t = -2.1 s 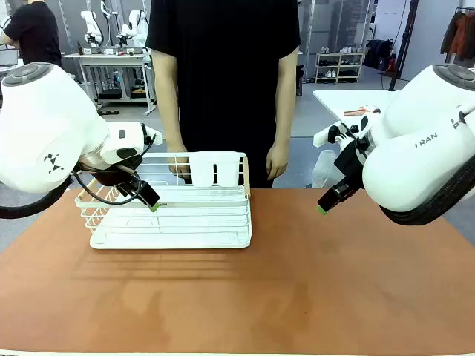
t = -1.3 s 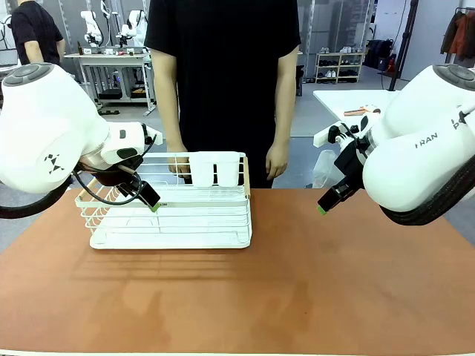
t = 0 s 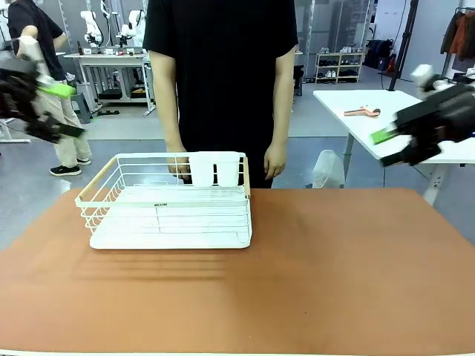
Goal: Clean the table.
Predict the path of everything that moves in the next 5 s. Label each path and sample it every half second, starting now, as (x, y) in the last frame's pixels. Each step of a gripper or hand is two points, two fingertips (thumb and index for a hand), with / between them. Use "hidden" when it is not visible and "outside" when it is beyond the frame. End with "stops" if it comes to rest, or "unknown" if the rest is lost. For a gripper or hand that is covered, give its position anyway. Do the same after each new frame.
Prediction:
pink lint roller: (363, 111) (363, 111) (363, 111) (363, 111) (363, 111) (363, 111) (363, 111) (343, 97) (263, 103) (254, 112) (284, 123)
hand on the left: (187, 173)/(186, 179) (189, 173)/(187, 180) (188, 174)/(187, 182) (187, 176)/(186, 183) (197, 178)/(194, 185) (262, 163)/(258, 171) (274, 160)/(270, 168) (262, 143)/(260, 152) (259, 95)/(262, 110) (241, 107)/(245, 117) (226, 131)/(228, 139)
hand on the right: (266, 171)/(266, 179) (268, 171)/(269, 179) (266, 167)/(268, 174) (265, 162)/(266, 169) (277, 146)/(279, 153) (334, 109)/(343, 110) (350, 109)/(361, 110) (340, 97)/(338, 103) (264, 98)/(261, 106) (261, 111)/(251, 126) (291, 121)/(284, 136)
robot's left gripper: (77, 104)/(89, 138) outside outside outside stops
robot's right gripper: (378, 165)/(368, 144) outside outside stops

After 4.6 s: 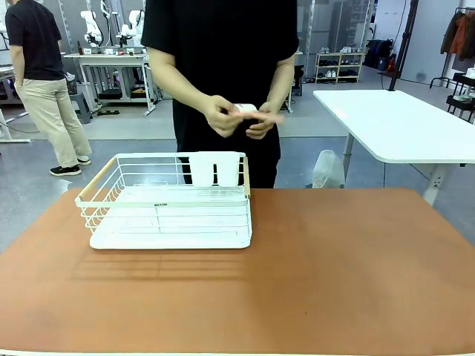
pink lint roller: (252, 113) (292, 125) (332, 137) (349, 140) (350, 138) (349, 138) (347, 139) (349, 140) (351, 140) stops
hand on the left: (237, 110)/(242, 119) (223, 136)/(224, 145) (208, 162)/(206, 171) (198, 173)/(195, 181) (191, 174)/(189, 182) (186, 175)/(185, 182) stops
hand on the right: (260, 113)/(249, 130) (299, 122)/(293, 138) (338, 131)/(338, 145) (354, 133)/(355, 147) (354, 131)/(353, 145) (353, 130)/(350, 144) (352, 132)/(349, 146) (353, 132)/(350, 146) (355, 133)/(352, 147) (358, 133)/(354, 147) (347, 142)/(343, 156)
robot's right gripper: outside outside outside outside outside (425, 126)/(421, 78) (391, 153)/(378, 112) (383, 157)/(368, 118) (371, 148)/(363, 124) (368, 140)/(366, 134) (371, 140)/(369, 132)

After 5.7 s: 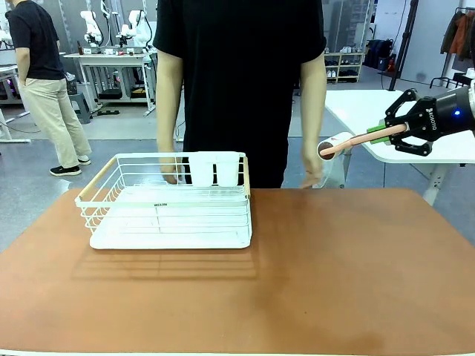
pink lint roller: (355, 142) (355, 142) (355, 142) (355, 142) (355, 142) (355, 142) (344, 146) (287, 168) (288, 168) (258, 177) (219, 196)
white dish rack: (168, 202) (168, 202) (180, 187) (202, 153) (220, 138) (230, 129) (215, 115) (226, 116) (233, 117) stops
hand on the left: (179, 174)/(177, 183) (120, 181)/(110, 192) (113, 163)/(118, 172) (138, 135)/(145, 147) (157, 127)/(164, 139) (167, 123)/(176, 133) (157, 113)/(165, 124) (168, 113)/(177, 124) (175, 112)/(184, 124) stops
hand on the right: (306, 177)/(301, 188) (259, 186)/(262, 201) (258, 176)/(263, 194) (281, 149)/(280, 169) (292, 131)/(289, 149) (295, 118)/(291, 133) (271, 108)/(267, 120) (284, 111)/(283, 126) (291, 112)/(289, 126) (292, 111)/(291, 125) outside
robot's right gripper: (371, 141)/(369, 133) (371, 141)/(369, 133) (371, 141)/(369, 133) (371, 141)/(369, 133) (371, 141)/(369, 133) (371, 141)/(369, 133) (359, 143)/(355, 135) (303, 157)/(298, 152) (304, 158)/(299, 153) (270, 167)/(265, 162) (234, 188)/(229, 183)

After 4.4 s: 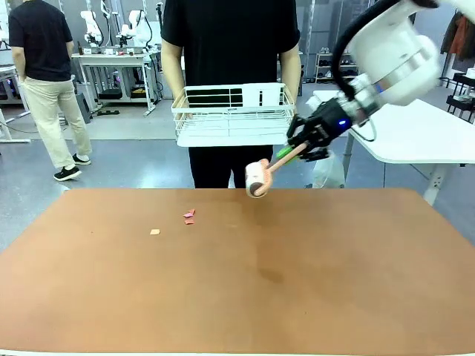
pink lint roller: (268, 173) (219, 194) (220, 203) (216, 209) (185, 212) (155, 214) (175, 206) (219, 193) (264, 180) (303, 178) (338, 184)
red paper scrap: (189, 222) (189, 222) (189, 222) (189, 222) (169, 215) hidden hidden hidden hidden hidden hidden
pink and red paper scrap: (189, 214) (189, 214) (189, 214) (189, 214) (171, 208) hidden hidden hidden hidden hidden hidden
robot's right gripper: (284, 163)/(279, 158) (234, 185)/(229, 180) (234, 194)/(229, 190) (230, 202)/(225, 198) (202, 203)/(197, 199) (166, 205)/(160, 201) (158, 203)/(152, 199) (181, 169)/(175, 164) (252, 163)/(245, 159) (363, 167)/(354, 165) (381, 172)/(372, 171)

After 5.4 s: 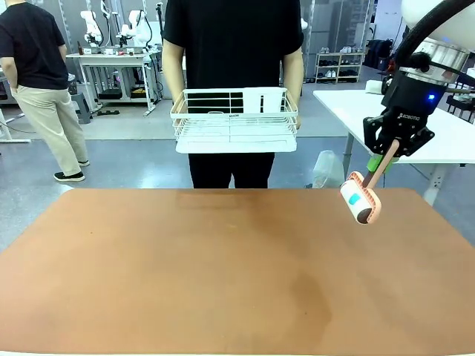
pink lint roller: (367, 189) (367, 189) (367, 189) (367, 189) (367, 189) (367, 189) (367, 189) (367, 189) (365, 189) (359, 188) (356, 189)
white dish rack: (235, 121) (239, 124) (241, 132) (228, 157) (223, 184) (226, 202) stops
hand on the left: (175, 117)/(183, 129) (178, 119)/(186, 132) (177, 125)/(185, 138) (158, 147)/(166, 160) (145, 175)/(153, 185) (146, 190)/(147, 198) (168, 176)/(161, 184) (196, 163)/(194, 172) (201, 169)/(199, 178) (197, 172)/(195, 181) (192, 174)/(191, 183)
hand on the right: (295, 115)/(295, 129) (300, 117)/(299, 132) (303, 123)/(301, 137) (299, 143)/(297, 156) (302, 171)/(303, 182) (315, 188)/(313, 198) (314, 177)/(310, 188) (299, 168)/(301, 177) (294, 169)/(296, 179) (282, 168)/(283, 177) (276, 166)/(277, 175)
robot's right gripper: (381, 171)/(372, 170) (381, 171)/(372, 170) (381, 171)/(372, 170) (381, 171)/(372, 170) (381, 171)/(372, 170) (381, 171)/(372, 170) (381, 171)/(372, 170) (381, 171)/(372, 170) (380, 172)/(372, 170) (369, 172)/(361, 168) (367, 177)/(363, 172)

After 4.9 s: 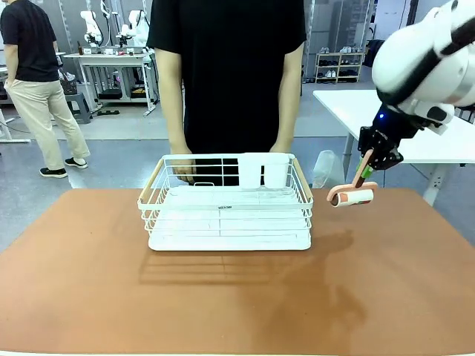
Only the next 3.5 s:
pink lint roller: (354, 187) (361, 196) (358, 208) (358, 213) (359, 222) (359, 230) (360, 235) (360, 235)
pale orange paper scrap: (343, 197) (348, 205) (345, 217) (345, 220) (345, 222) (346, 225) stops
pink and red paper scrap: (364, 202) (371, 211) (369, 224) (369, 228) hidden hidden hidden hidden
hand on the left: (193, 174)/(191, 183) (191, 173)/(189, 181) (192, 174)/(191, 183) (189, 175)/(187, 183) (186, 176)/(184, 185) (184, 177)/(181, 186) (180, 177)/(177, 186) (175, 175)/(172, 184)
hand on the right: (272, 166)/(273, 176) (285, 165)/(288, 174) (278, 167)/(280, 177) (283, 167)/(285, 177) (277, 167)/(279, 177) (272, 167)/(274, 177) (268, 167)/(269, 177) (264, 166)/(265, 176)
robot's right gripper: (365, 176)/(361, 171) (368, 189)/(366, 184) (366, 199)/(364, 194) (368, 205)/(363, 193) (373, 209)/(366, 193) (389, 210)/(374, 187) stops

